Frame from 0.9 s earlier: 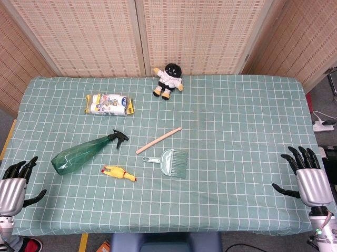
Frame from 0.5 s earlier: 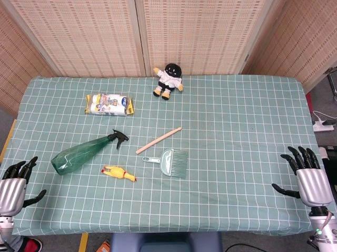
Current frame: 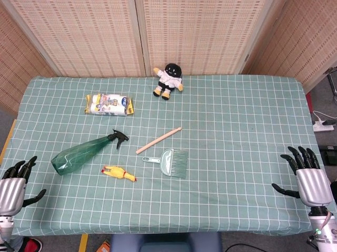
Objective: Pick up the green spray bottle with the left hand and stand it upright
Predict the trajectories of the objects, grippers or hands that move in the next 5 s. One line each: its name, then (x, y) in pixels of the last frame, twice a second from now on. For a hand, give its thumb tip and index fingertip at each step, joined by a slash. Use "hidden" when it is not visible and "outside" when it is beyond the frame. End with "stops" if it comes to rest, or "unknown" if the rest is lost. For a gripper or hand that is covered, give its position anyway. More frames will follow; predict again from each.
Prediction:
green spray bottle: (85, 153) (85, 153) (85, 153) (85, 153) (85, 153) (85, 153) (85, 153) (85, 153) (84, 153) (89, 150) (98, 122)
left robot hand: (45, 190)/(36, 156) (63, 181)/(56, 149) (94, 169)/(94, 138) (115, 160)/(117, 133) (115, 148)/(112, 127) (113, 141)/(109, 125) (107, 143)/(101, 127) (106, 142)/(101, 127) (106, 141)/(99, 128) (108, 136)/(103, 125) (109, 120)/(102, 103)

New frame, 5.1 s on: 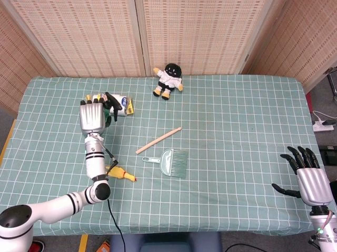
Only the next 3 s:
green spray bottle: (101, 115) (93, 113) (95, 119) (98, 123) stops
left robot hand: (110, 117)/(102, 98) (96, 109)/(83, 94) (95, 115)/(80, 102) (98, 120)/(82, 102) (98, 123)/(80, 97) (88, 127)/(69, 100) (74, 132)/(55, 104)

